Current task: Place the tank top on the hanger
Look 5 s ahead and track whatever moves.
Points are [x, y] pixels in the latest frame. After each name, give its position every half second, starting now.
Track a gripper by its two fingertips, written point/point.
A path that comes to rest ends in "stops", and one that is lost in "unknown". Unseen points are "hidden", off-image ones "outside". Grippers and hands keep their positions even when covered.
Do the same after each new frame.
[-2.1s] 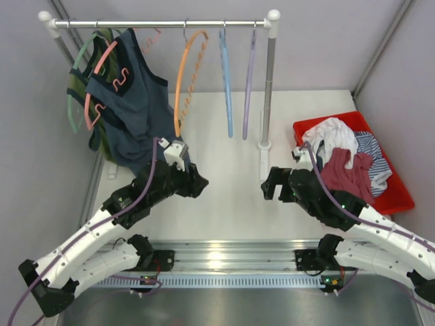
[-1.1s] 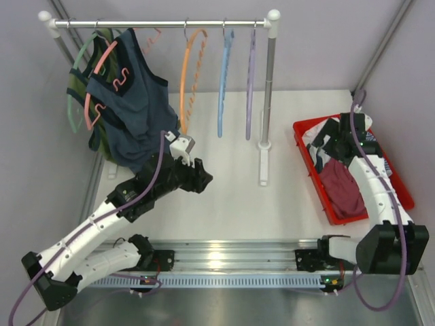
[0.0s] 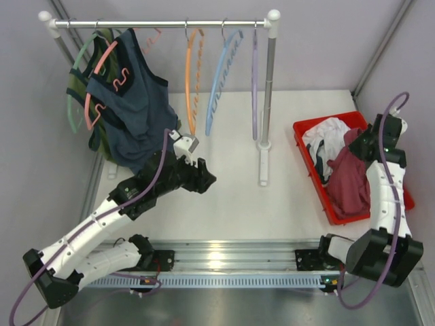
maroon tank top: [351, 175] [331, 152] [308, 161] [295, 191] [291, 198] [293, 197] [275, 189] [236, 179] [232, 201] [233, 216] [233, 216]
robot's left gripper: [201, 172]/[215, 178] [198, 161]/[213, 167] [191, 160]/[207, 164] [198, 199]/[213, 200] [227, 200]/[239, 202] [243, 204]/[249, 206] [221, 179]/[221, 179] [185, 145]/[185, 145] [193, 166]/[193, 166] [196, 203]/[198, 203] [199, 198]/[201, 199]
robot's right gripper: [351, 148]/[351, 148] [339, 100]/[340, 100] [268, 160]/[269, 160] [246, 227]/[247, 227] [268, 227]/[269, 226] [272, 219]/[273, 219] [273, 193]/[273, 192] [263, 161]/[263, 160] [245, 183]/[246, 182] [251, 206]/[260, 202] [220, 213]/[233, 207]

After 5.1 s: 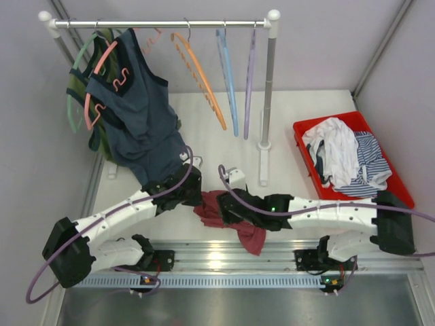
maroon tank top: [233, 216] [235, 216] [237, 217] [237, 217] [235, 217] [233, 219] [234, 219] [240, 210] [243, 204] stops
robot's left gripper: [199, 198]/[201, 198] [199, 197]/[204, 198] [198, 197]/[208, 198] [196, 193]/[208, 195] [201, 196]/[211, 197] [204, 197]/[204, 197] [202, 196]/[205, 196] [197, 193]/[203, 194] [187, 176]/[195, 177] [159, 91]/[177, 90] [188, 71]/[207, 72]
robot's right gripper: [221, 213]/[233, 206] [240, 210]/[242, 209] [263, 211]/[264, 211] [268, 214]/[269, 214] [248, 230]/[249, 228] [249, 244]/[256, 234] [256, 236]/[263, 235] [270, 195]/[270, 195] [268, 188]/[276, 188] [267, 189]/[283, 188] [269, 189]/[282, 188]

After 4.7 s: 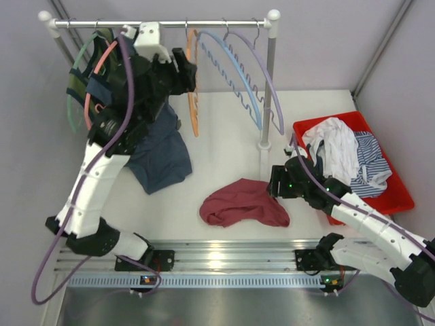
orange hanger: [193, 78] [193, 77] [192, 77] [185, 69] [174, 84] [180, 127] [186, 172] [195, 187] [205, 197] [212, 205] [219, 204]
robot's left gripper: [173, 67]/[193, 66] [187, 71]/[202, 72] [187, 75]/[191, 75] [178, 66]/[181, 66] [168, 82]/[172, 83] [165, 132]/[168, 133] [175, 176]/[177, 178] [185, 191]/[187, 193] [193, 198]/[195, 200] [200, 209]/[202, 211] [207, 206]/[209, 208]
robot's right gripper: [268, 189]/[283, 188] [270, 188]/[282, 188] [272, 191]/[281, 191] [272, 191]/[281, 191] [272, 191]/[283, 190] [278, 203]/[287, 203] [279, 218]/[285, 218] [281, 215]/[289, 216] [285, 219]/[294, 221] [288, 216]/[288, 216] [285, 204]/[285, 204]

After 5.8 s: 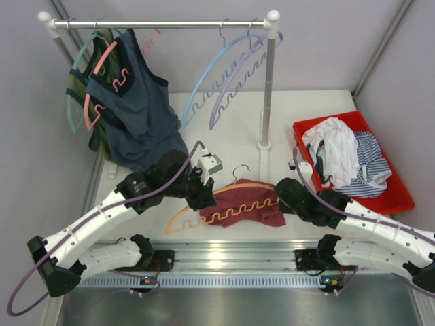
orange hanger: [230, 201] [240, 197] [251, 194] [257, 194] [259, 196] [261, 197] [261, 196] stops
robot's left gripper: [215, 201]/[217, 203] [225, 205]/[226, 208] [237, 196]/[239, 198] [247, 194]/[248, 196] [250, 196]/[251, 198] [251, 197]/[252, 199] [243, 182]/[250, 188] [217, 178]/[228, 182] [200, 207]/[210, 210] [201, 216]/[210, 218] [205, 217]/[205, 217]
robot's right gripper: [280, 201]/[281, 201] [275, 192]/[276, 192] [274, 193]/[274, 193] [271, 188]/[276, 188] [262, 180]/[274, 178] [264, 179]/[266, 178] [267, 178]/[267, 178] [267, 178]/[268, 178] [268, 179]/[269, 179] [269, 179]/[270, 178] [272, 176]/[272, 176]

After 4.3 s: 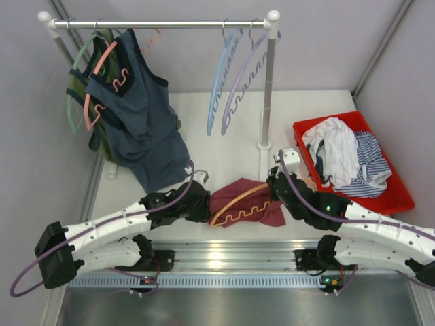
orange hanger: [262, 196] [262, 195] [262, 191] [262, 189] [261, 184] [253, 181] [246, 181] [243, 184] [241, 182] [239, 185] [226, 189]
robot's left gripper: [201, 213]/[210, 215] [205, 217]/[205, 217] [207, 214]/[207, 214] [209, 211]/[209, 211] [218, 197]/[218, 197] [226, 179]/[226, 179] [221, 168]/[228, 170] [207, 167]/[219, 175] [211, 181]/[221, 192] [218, 192]/[220, 195] [205, 196]/[208, 198]
robot's right gripper: [269, 179]/[269, 179] [270, 178]/[271, 178] [272, 173]/[273, 173] [271, 173]/[271, 173] [263, 165]/[264, 165] [255, 162]/[255, 162] [248, 162]/[248, 162] [247, 165]/[247, 165] [246, 161]/[247, 161] [243, 161]/[245, 161] [241, 161]/[264, 155]

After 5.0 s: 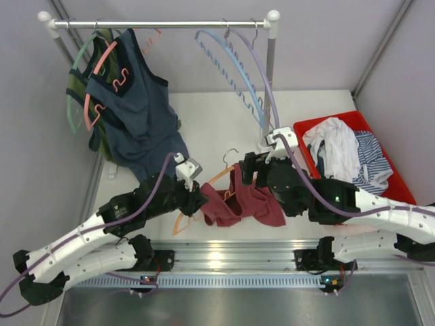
maroon tank top: [243, 199] [212, 181] [173, 145] [169, 138] [165, 130] [162, 120] [157, 116] stops
orange hanger: [226, 189] [195, 158] [171, 127] [161, 112] [153, 98] [147, 86] [141, 80] stops
robot's left gripper: [205, 196]/[208, 198] [177, 170]/[181, 171] [160, 137]/[164, 137] [155, 122]/[159, 123] [143, 102]/[147, 102] [137, 92]/[141, 92] [132, 84]/[136, 84] [130, 84]/[134, 84] [116, 78]/[132, 77] [144, 83]/[157, 84] [202, 162]/[212, 166]
robot's right gripper: [241, 161]/[264, 155] [252, 157]/[276, 152] [253, 156]/[277, 150] [257, 155]/[281, 149] [258, 153]/[283, 147] [263, 152]/[287, 145] [262, 153]/[287, 147] [262, 154]/[288, 148] [257, 156]/[287, 148] [250, 165]/[280, 154] [242, 183]/[268, 172]

